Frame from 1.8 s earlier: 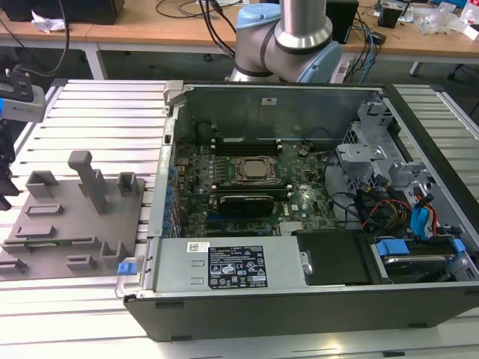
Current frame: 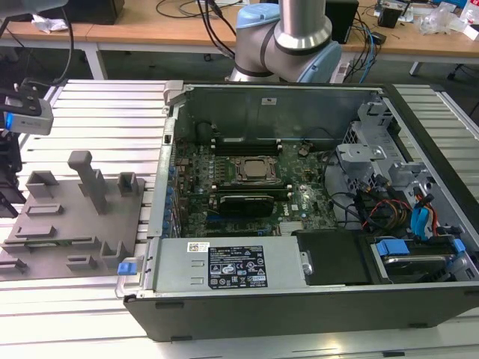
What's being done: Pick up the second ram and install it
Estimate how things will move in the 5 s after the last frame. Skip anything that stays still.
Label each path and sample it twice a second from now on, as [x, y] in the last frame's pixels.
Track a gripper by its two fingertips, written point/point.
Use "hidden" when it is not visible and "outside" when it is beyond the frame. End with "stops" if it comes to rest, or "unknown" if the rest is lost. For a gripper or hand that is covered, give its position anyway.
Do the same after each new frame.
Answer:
gripper: [25, 210]/[19, 222] [26, 212]/[20, 224] [28, 213]/[22, 225] [29, 214]/[23, 226] [30, 216]/[24, 228] [31, 217]/[25, 229] [32, 218]/[26, 230] [33, 219]/[27, 231] [34, 220]/[28, 232] stops

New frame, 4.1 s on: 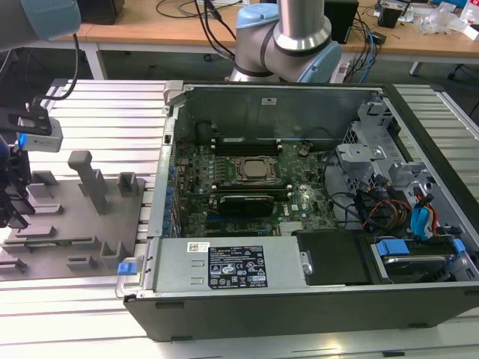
gripper: [34, 221]/[29, 232] [35, 222]/[30, 234] [36, 223]/[31, 235] [37, 225]/[32, 236] [38, 226]/[33, 237] [40, 227]/[34, 239] [42, 230]/[37, 241] [45, 234]/[40, 245] [52, 239]/[48, 250] [55, 242]/[51, 253] [58, 245]/[54, 256]

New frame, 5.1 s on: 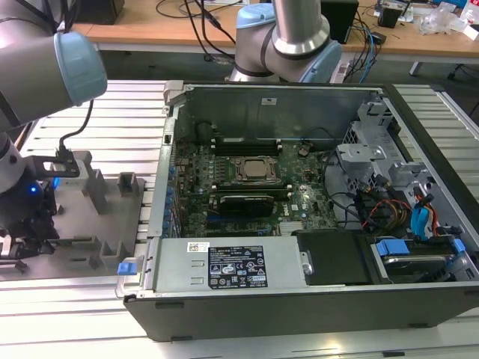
gripper: [58, 246]/[54, 257] [58, 246]/[54, 256] [57, 250]/[56, 252] [57, 250]/[56, 252] [57, 250]/[56, 252] [56, 250]/[56, 252] [56, 249]/[55, 251] [55, 248]/[54, 250] [54, 247]/[54, 249] [53, 246]/[52, 248] [52, 244]/[51, 246]

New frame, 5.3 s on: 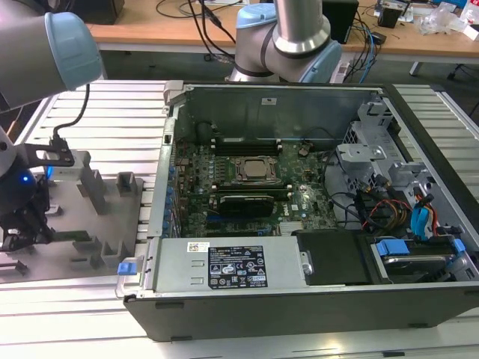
green RAM stick: [43, 237] [40, 234] [38, 231] [36, 229] [34, 226] [32, 223] [30, 220] [27, 217] [25, 213] [22, 208] [18, 204]
gripper: [51, 243]/[50, 245] [49, 241]/[48, 243] [46, 238]/[46, 240] [45, 236]/[44, 238] [43, 234]/[42, 236] [40, 231]/[39, 233] [38, 228]/[37, 230] [35, 225]/[34, 227] [34, 223]/[33, 225] [31, 220]/[30, 222] [28, 216]/[27, 218]

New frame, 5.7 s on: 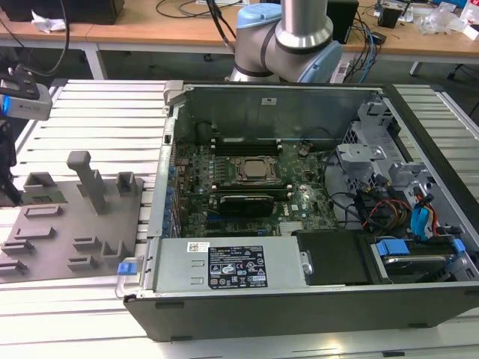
green RAM stick: [14, 198] [10, 194] [7, 190] [4, 186] [1, 181] [0, 176] [0, 169] [0, 163] [0, 151] [0, 138] [0, 130]
gripper: [21, 208]/[20, 211] [17, 204]/[16, 206] [13, 200]/[12, 202] [9, 195]/[8, 198] [6, 191]/[5, 193] [1, 186]/outside outside outside outside outside [3, 142]/[1, 144]

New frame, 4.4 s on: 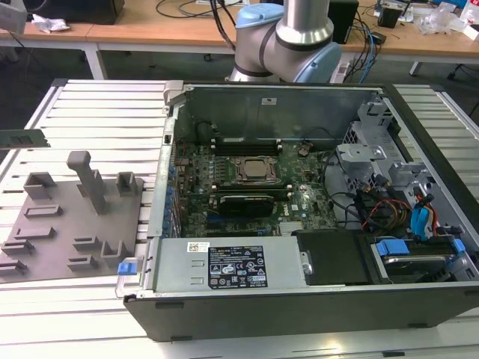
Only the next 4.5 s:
green RAM stick: [0, 140] [0, 132] [0, 124] [0, 117] [6, 114] [13, 112] [26, 111] [43, 111] [59, 111] [71, 111]
gripper: outside [2, 144]/[1, 146] [7, 136]/[5, 138] [7, 129]/[6, 131] [5, 124]/[4, 126] [19, 124]/[18, 126] [32, 124]/[31, 126] [54, 123]/[53, 125] [69, 123]/[68, 125] [82, 123]/[82, 125]

